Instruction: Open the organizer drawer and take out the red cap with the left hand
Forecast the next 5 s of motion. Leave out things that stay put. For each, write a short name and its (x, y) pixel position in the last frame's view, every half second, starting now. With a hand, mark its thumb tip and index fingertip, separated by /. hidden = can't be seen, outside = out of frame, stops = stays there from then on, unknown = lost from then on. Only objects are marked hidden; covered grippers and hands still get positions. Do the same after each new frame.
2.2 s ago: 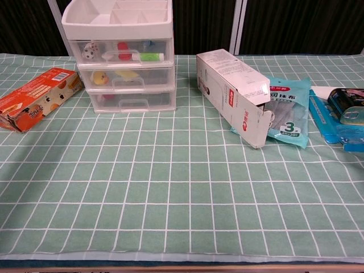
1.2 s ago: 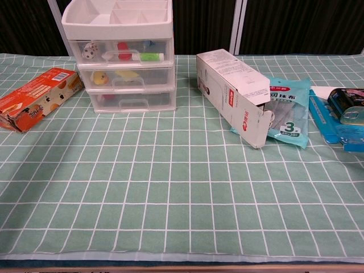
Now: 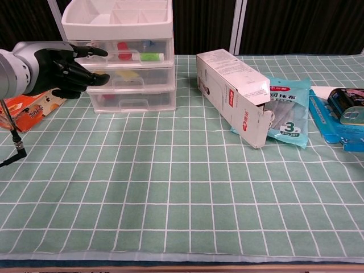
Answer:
red cap: (124, 51) (124, 51) (124, 51) (126, 52) (129, 53) (129, 57) (128, 59) (128, 59) (128, 59) (128, 59) (130, 65)
clear plastic drawer: (124, 50) (124, 50) (124, 50) (125, 51) (127, 52) (127, 55) (127, 56) (127, 56) (127, 56) (127, 57) (129, 61)
left robot hand: (108, 77)/(106, 54) (125, 76)/(121, 58) (137, 76)/(133, 60) (143, 77)/(139, 62) (147, 78)/(145, 64) (147, 85)/(147, 70) (136, 90)/(140, 73) (109, 73)/(117, 52) (84, 57)/(96, 34) (82, 68)/(93, 52) (83, 72)/(96, 64)

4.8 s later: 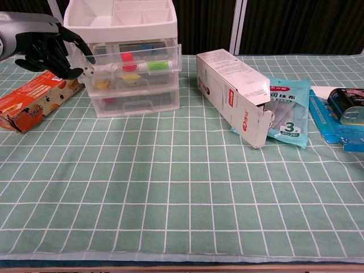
red cap: (129, 62) (133, 69) (136, 72) (143, 78) stops
clear plastic drawer: (127, 59) (131, 65) (133, 68) (137, 72) stops
left robot hand: (82, 71)/(93, 62) (86, 75)/(100, 67) (89, 78)/(104, 72) (98, 81)/(114, 75) (107, 82)/(123, 73) (109, 48)/(129, 20) (123, 53)/(147, 33) (134, 71)/(152, 56) (133, 78)/(151, 64) (134, 82)/(151, 74) (139, 80)/(151, 75)

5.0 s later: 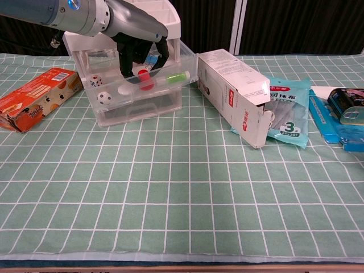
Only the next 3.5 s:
red cap: (145, 80) (143, 72) (139, 22) (43, 58) (16, 129) (53, 165) (60, 167) (61, 168)
left robot hand: (139, 80)/(151, 75) (136, 72)/(148, 67) (132, 24)/(144, 14) (34, 63)/(49, 50) (9, 133)/(22, 121) (45, 165)/(59, 150) (45, 150)/(69, 117) outside

